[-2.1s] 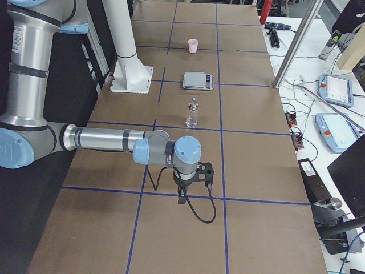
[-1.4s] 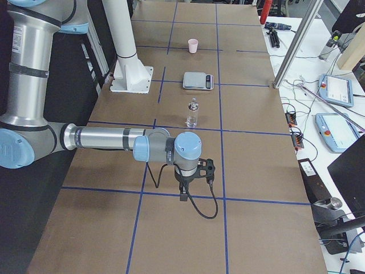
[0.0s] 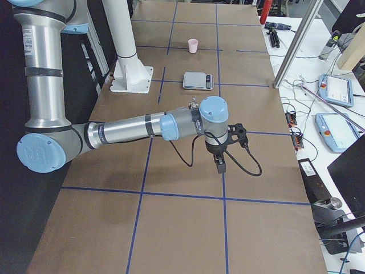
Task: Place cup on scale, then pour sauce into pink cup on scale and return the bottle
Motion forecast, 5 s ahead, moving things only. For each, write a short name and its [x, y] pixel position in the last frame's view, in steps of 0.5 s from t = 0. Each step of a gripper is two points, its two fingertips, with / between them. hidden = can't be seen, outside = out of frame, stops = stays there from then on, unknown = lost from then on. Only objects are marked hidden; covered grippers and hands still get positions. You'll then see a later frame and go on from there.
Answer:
pink cup: [193, 46] [193, 46] [193, 46] [193, 46] [193, 46] [193, 46] [193, 46] [194, 49] [195, 53] [197, 58] [198, 66]
robot's left gripper: outside outside [217, 3]/[212, 6] [203, 16]/[202, 20] [193, 34]/[193, 36] [192, 38]/[192, 41] [192, 40]/[192, 43] [191, 42]/[191, 43] [192, 42]/[192, 42] [196, 51]/[196, 51] [198, 62]/[198, 62]

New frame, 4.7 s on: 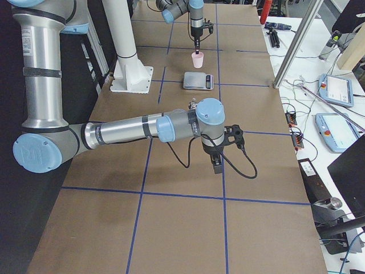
pink cup: [197, 60] [199, 71] [199, 73] [198, 73] hidden hidden hidden hidden [198, 73] stops
robot's left gripper: [197, 56]/[197, 56] [199, 66]/[199, 66] [198, 68]/[198, 69] [197, 59]/[196, 65] [206, 29]/[202, 36] outside/[217, 5] outside outside stops
robot's right gripper: [213, 152]/[217, 170] [212, 152]/[217, 171] [212, 152]/[217, 171] [213, 150]/[217, 169] [213, 145]/[219, 163] [213, 132]/[217, 150] [207, 109]/[211, 126] [198, 90]/[199, 105] [190, 91]/[190, 105] [183, 99]/[183, 112] [185, 109]/[185, 121]

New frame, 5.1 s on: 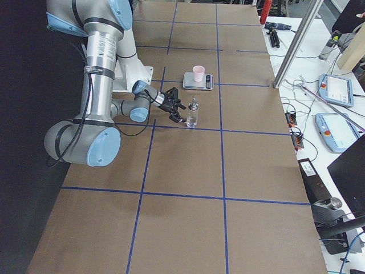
clear glass sauce bottle with metal spout: [192, 114] [192, 114] [192, 114] [192, 114] [192, 114] [192, 114] [193, 114] [194, 113] [195, 111] [198, 109] [204, 104]
robot's right gripper: [186, 109]/[185, 121] [187, 109]/[187, 120] [188, 108]/[188, 119] [190, 107]/[191, 118] [193, 108]/[194, 119] [195, 109]/[196, 120] [196, 110]/[196, 120] [197, 110]/[197, 120] [199, 111]/[199, 119] [202, 105]/[202, 113] [208, 100]/[210, 107]

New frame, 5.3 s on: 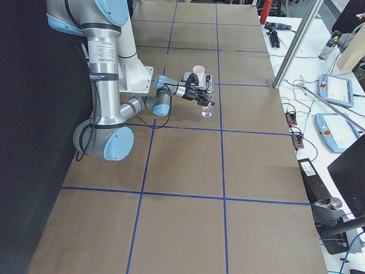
clear glass sauce bottle with metal spout: [208, 101] [213, 90] [211, 82] [206, 77] [207, 77] [207, 77] [209, 73] [209, 71] stops
robot's right gripper: [212, 98]/[214, 104] [218, 90]/[221, 94] [217, 82]/[219, 82] [209, 80]/[211, 77] [209, 81]/[211, 75] [211, 77]/[213, 69] [213, 75]/[214, 65] [213, 73]/[214, 63] stops

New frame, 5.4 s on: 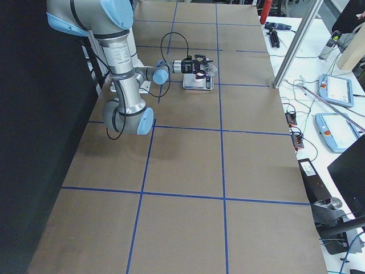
clear glass sauce bottle with metal spout: [208, 69] [208, 72] [207, 75] [206, 74] [203, 69] [200, 65] [202, 80] [203, 95] [200, 102] [198, 110] [196, 113]
robot's right gripper: [213, 72]/[214, 62] [213, 73]/[213, 62] [212, 75]/[213, 65] [210, 75]/[212, 68] [208, 67]/[211, 65] [206, 64]/[208, 67] [207, 78]/[209, 83] [208, 92]/[208, 99] [205, 102]/[205, 109] [202, 110]/[203, 117] [202, 108]/[201, 118]

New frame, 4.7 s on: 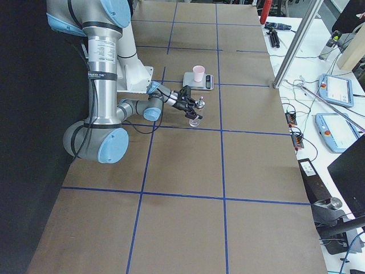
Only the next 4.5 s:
robot's right gripper: [202, 111]/[202, 118] [201, 108]/[200, 120] [200, 111]/[200, 122] [196, 111]/[196, 122] [191, 112]/[191, 123] [182, 110]/[183, 121] [177, 115]/[179, 127] [188, 124]/[191, 135] [200, 135]/[205, 148] [198, 144]/[205, 162]

